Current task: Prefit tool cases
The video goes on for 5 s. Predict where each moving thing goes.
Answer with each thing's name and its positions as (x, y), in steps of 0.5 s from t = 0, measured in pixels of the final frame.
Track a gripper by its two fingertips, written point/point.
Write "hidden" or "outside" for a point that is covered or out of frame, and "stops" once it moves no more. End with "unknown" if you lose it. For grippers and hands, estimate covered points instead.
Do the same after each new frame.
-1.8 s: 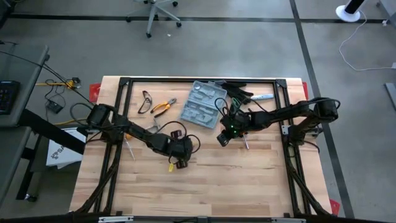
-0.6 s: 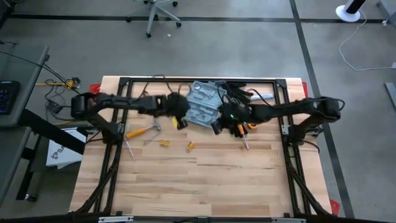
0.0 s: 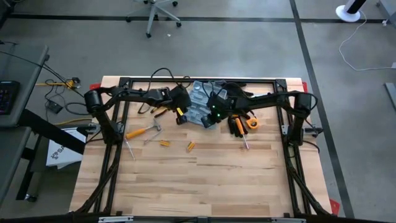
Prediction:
gray plastic tool case: (204, 105) (198, 111) (196, 113) stops
robot's left gripper: (188, 111)/(188, 111) (182, 130)/(182, 130) (184, 124)/(184, 124) (187, 139)/(188, 139) (189, 146)/(189, 147) (185, 147)/(189, 152) (185, 146)/(190, 151) (193, 151)/(193, 152) (195, 151)/(195, 151) (190, 149)/(190, 149) (188, 147)/(188, 147)
robot's right gripper: (206, 122)/(206, 122) (209, 130)/(209, 130) (208, 123)/(208, 123) (215, 132)/(215, 132) (231, 138)/(231, 138) (235, 137)/(235, 137) stops

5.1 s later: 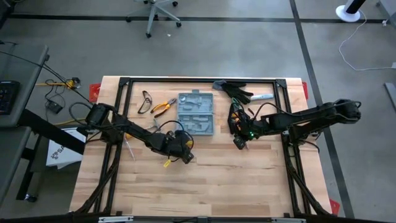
orange bit holder: (188, 144) (188, 144) (188, 143) (187, 143) (187, 143) (187, 143) (187, 142) (190, 135) (193, 129) (195, 125) (197, 122)
robot's left gripper: (187, 145)/(187, 145) (187, 147)/(187, 147) (190, 141)/(190, 142) (190, 138)/(189, 146) (189, 139)/(188, 147) (188, 141)/(188, 144) (189, 141)/(189, 143) (191, 137)/(191, 139) (197, 120)/(197, 122) stops
robot's right gripper: (235, 136)/(235, 136) (235, 135)/(235, 135) (234, 133)/(234, 133) (234, 130)/(234, 130) (234, 128)/(234, 128) (234, 128)/(234, 128) (234, 128)/(234, 128) (234, 127)/(234, 127) (227, 124)/(227, 124) (216, 123)/(216, 123) (213, 121)/(213, 121)

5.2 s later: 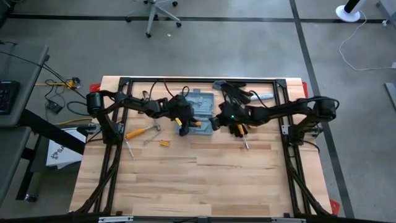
robot's right gripper: (210, 119)/(210, 119) (200, 122)/(200, 122) (202, 124)/(202, 124) (202, 125)/(202, 125) (199, 126)/(199, 126) (198, 125)/(198, 125) (197, 126)/(197, 126) (199, 128)/(199, 128) (199, 130)/(199, 130) (197, 128)/(197, 128) (198, 126)/(198, 126)

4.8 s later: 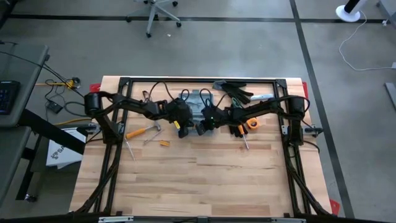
robot's left gripper: (194, 125)/(194, 125) (193, 127)/(193, 127) (194, 130)/(194, 130) (194, 125)/(194, 125) (191, 126)/(191, 126) (198, 125)/(198, 125) (201, 129)/(201, 129) (197, 133)/(197, 133) (198, 130)/(198, 130) (200, 125)/(200, 125) (200, 130)/(200, 130)
robot's right gripper: (197, 126)/(197, 126) (198, 128)/(198, 128) (201, 129)/(201, 129) (200, 124)/(200, 124) (204, 122)/(204, 122) (203, 125)/(203, 125) stops

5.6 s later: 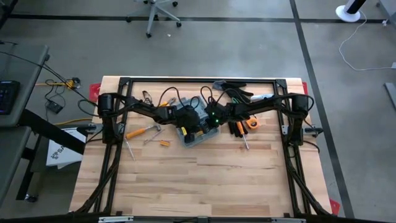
robot's left gripper: (198, 132)/(198, 132) (195, 125)/(195, 125) (178, 128)/(178, 128) (176, 126)/(177, 126) (176, 126)/(176, 126) (176, 126)/(176, 126) (177, 129)/(177, 129) (175, 137)/(175, 137) (175, 137)/(175, 137) (175, 137)/(175, 137) (177, 132)/(177, 132)
robot's right gripper: (204, 126)/(204, 126) (193, 125)/(193, 125) (181, 128)/(181, 128) (180, 131)/(180, 131) (178, 132)/(178, 132) (178, 124)/(178, 124) (178, 128)/(178, 128) (174, 130)/(174, 130) (174, 134)/(174, 134) (177, 135)/(177, 135) (195, 130)/(195, 130)

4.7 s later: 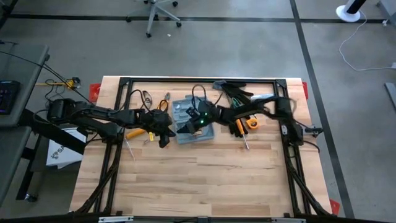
robot's left gripper: (175, 135)/(175, 135) (177, 131)/(177, 131) (180, 136)/(180, 136) (179, 135)/(179, 135) (174, 130)/(174, 130) (172, 131)/(172, 131) (167, 138)/(167, 138) (178, 140)/(177, 140) (174, 125)/(172, 126) (171, 122)/(169, 122) (175, 126)/(173, 127)
robot's right gripper: (177, 132)/(177, 132) (199, 133)/(199, 133) (194, 136)/(194, 136) (177, 139)/(177, 139) (174, 140)/(174, 140) (177, 137)/(177, 137) (199, 136)/(199, 136) (179, 127)/(179, 127) (186, 121)/(186, 121) (189, 123)/(189, 123) (190, 128)/(190, 128)

